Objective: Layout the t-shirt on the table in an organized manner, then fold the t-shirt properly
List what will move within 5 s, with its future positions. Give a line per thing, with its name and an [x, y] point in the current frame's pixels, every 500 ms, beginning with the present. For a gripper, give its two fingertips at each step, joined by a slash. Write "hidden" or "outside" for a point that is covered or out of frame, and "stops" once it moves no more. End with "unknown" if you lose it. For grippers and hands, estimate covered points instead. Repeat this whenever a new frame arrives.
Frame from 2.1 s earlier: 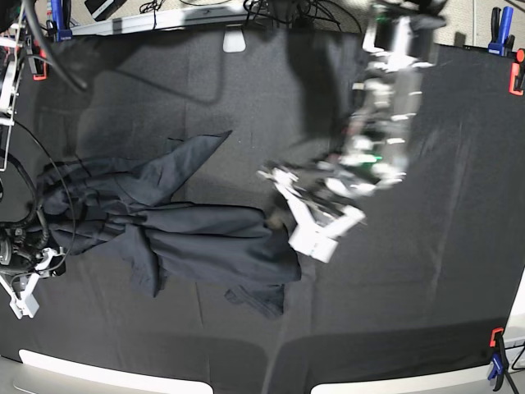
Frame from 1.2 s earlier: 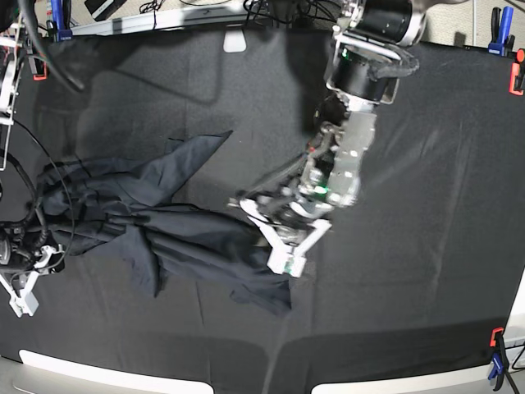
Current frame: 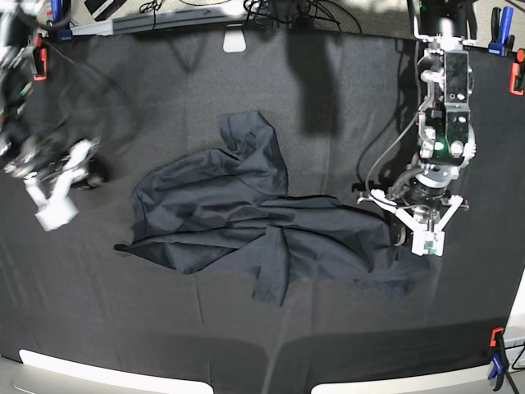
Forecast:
dark navy t-shirt: [254, 218] [254, 218] [254, 218] [254, 218] [254, 218] [254, 218] [254, 218] [252, 215] [247, 204] [236, 177] [231, 165]
robot's left gripper: [396, 244]/[395, 244] [396, 242]/[395, 241] [396, 241]/[395, 241] [396, 241]/[395, 241] [401, 240]/[400, 240] [401, 240]/[400, 240] [401, 240]/[400, 240] [401, 240]/[400, 240] [407, 238]/[405, 238] [429, 227]/[428, 227] [436, 233]/[436, 233]
robot's right gripper: [112, 182]/[103, 188] [142, 183]/[131, 194] [192, 141]/[189, 152] [196, 142]/[190, 167] [212, 140]/[212, 159] [212, 154]/[212, 161] [218, 155]/[216, 173] [217, 170]/[217, 171] [142, 124]/[142, 126] [110, 54]/[110, 56] [84, 51]/[84, 52]

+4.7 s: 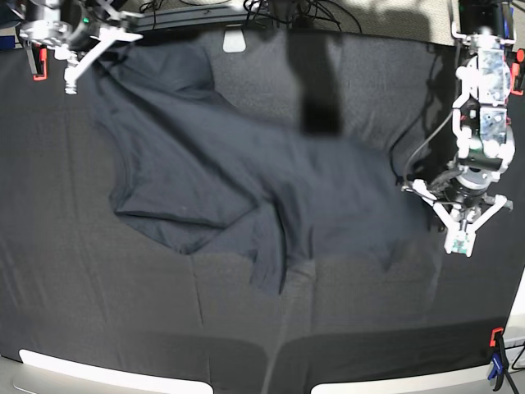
dark navy t-shirt: [232, 168] [231, 164] [231, 163] [231, 163] [231, 163] [231, 163] [217, 174] [200, 188] [181, 198] [171, 193] [171, 192]
robot's left gripper: [439, 233]/[439, 233] [438, 233]/[434, 232] [436, 234]/[425, 232] [436, 234]/[424, 232] [435, 234]/[424, 232] [435, 234]/[424, 232] [435, 234]/[424, 232] [435, 233]/[424, 230] [434, 225]/[423, 223] [395, 226]/[385, 222] [365, 229]/[351, 224]
robot's right gripper: [93, 44]/[92, 45] [83, 35]/[78, 54] [118, 99]/[107, 123] [206, 179]/[199, 202] [227, 205]/[227, 224] [226, 238]/[226, 238] [148, 315]/[148, 315] [117, 346]/[117, 346] [69, 344]/[69, 344] [34, 317]/[24, 322] [64, 307]/[49, 315]

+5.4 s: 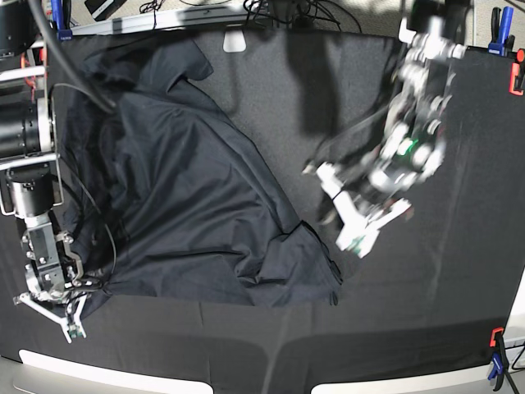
dark navy t-shirt: [171, 192] [171, 192] [171, 192] [171, 192] [176, 195] [205, 209] [206, 209] [207, 209] [230, 202] [252, 195] [255, 193]
robot's left gripper: [336, 228]/[322, 222] [293, 223]/[280, 219] [334, 255]/[322, 256] [304, 257]/[294, 261] [346, 302]/[346, 302] [402, 315]/[390, 315] [420, 281]/[406, 284] [358, 248]/[343, 252] [369, 251]/[368, 251] [421, 192]/[419, 192] [408, 239]/[406, 239]
robot's right gripper: [74, 293]/[58, 299] [79, 267]/[63, 274] [80, 258]/[65, 265] [81, 258]/[65, 265] [81, 258]/[65, 265] [96, 248]/[81, 256] [97, 248]/[82, 256] [99, 247]/[83, 254] [97, 247]/[82, 255] [102, 256]/[87, 264] [116, 267]/[100, 275]

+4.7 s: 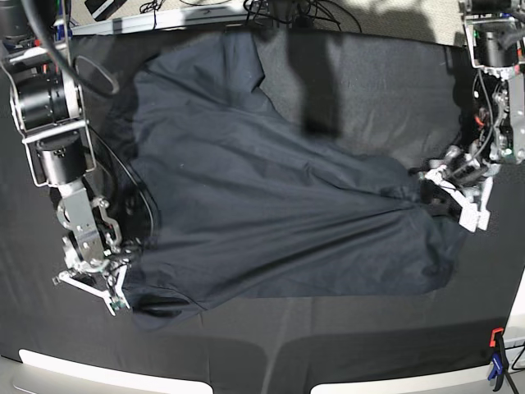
dark navy t-shirt: [255, 193] [255, 193] [255, 193] [255, 193] [255, 193] [255, 193] [251, 192] [235, 190] [226, 187] [224, 187] [221, 187]
robot's left gripper: [433, 202]/[425, 202] [414, 249]/[400, 250] [338, 258]/[324, 256] [426, 209]/[412, 211] [441, 199]/[427, 203] [425, 204]/[412, 208] [412, 224]/[410, 224] [270, 246]/[268, 245] [239, 227]/[224, 213] [303, 231]/[287, 219] [294, 161]/[278, 150]
robot's right gripper: [113, 268]/[97, 277] [110, 265]/[94, 274] [112, 265]/[96, 274] [114, 267]/[98, 275] [114, 266]/[98, 275] [114, 266]/[98, 275] [114, 267]/[98, 275] [113, 266]/[97, 274] [114, 266]/[98, 274] [92, 260]/[76, 267] [75, 235]/[60, 243]

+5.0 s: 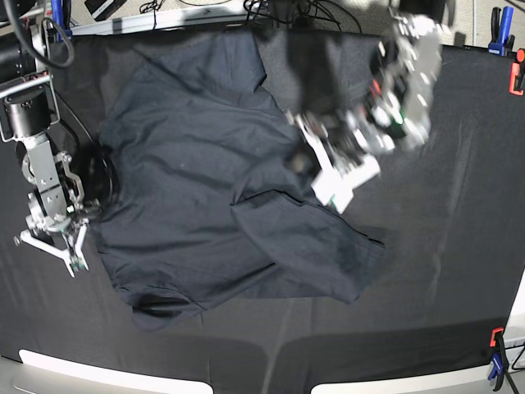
dark navy t-shirt: [221, 187] [221, 187] [221, 187] [221, 187] [221, 187] [241, 196] [259, 202] [263, 202] stops
robot's left gripper: [294, 161]/[278, 150] [308, 211]/[290, 202] [288, 192]/[272, 187] [379, 235]/[365, 237] [366, 248]/[353, 252] [447, 305]/[447, 306] [465, 345]/[462, 345] [458, 312]/[444, 313] [454, 210]/[441, 211] [423, 173]/[411, 174] [437, 161]/[425, 162]
robot's right gripper: [75, 235]/[60, 243] [76, 238]/[61, 247] [76, 238]/[61, 246] [76, 237]/[60, 246] [78, 237]/[62, 245] [76, 234]/[61, 242] [76, 230]/[60, 238] [80, 230]/[64, 238] [104, 234]/[88, 242] stops

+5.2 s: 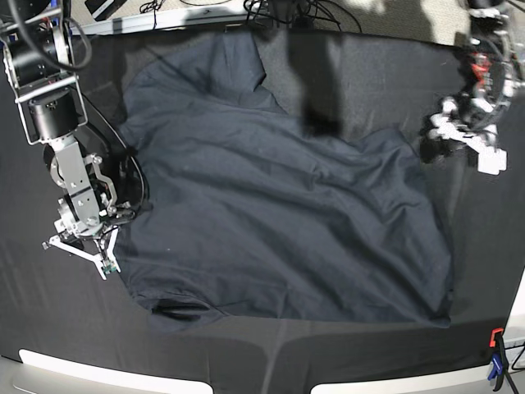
dark navy t-shirt: [266, 202] [266, 202] [267, 203] [254, 198] [244, 194] [243, 194] [243, 194] [243, 194] [243, 194] [250, 197] [276, 209]
robot's left gripper: [428, 157]/[417, 158] [404, 161]/[404, 161] [421, 195]/[420, 195] [246, 214]/[246, 214] [196, 187]/[182, 172] [296, 183]/[279, 173] [395, 218]/[380, 220] [422, 247]/[408, 250] [414, 240]/[403, 244] [407, 251]/[407, 251] [506, 352]/[506, 353]
robot's right gripper: [101, 234]/[85, 243] [101, 235]/[85, 243] [99, 237]/[83, 246] [98, 236]/[83, 244] [98, 235]/[82, 244] [98, 235]/[83, 244] [97, 232]/[82, 241] [96, 231]/[81, 240] [95, 230]/[80, 238] [95, 230]/[80, 238] [90, 220]/[74, 229]

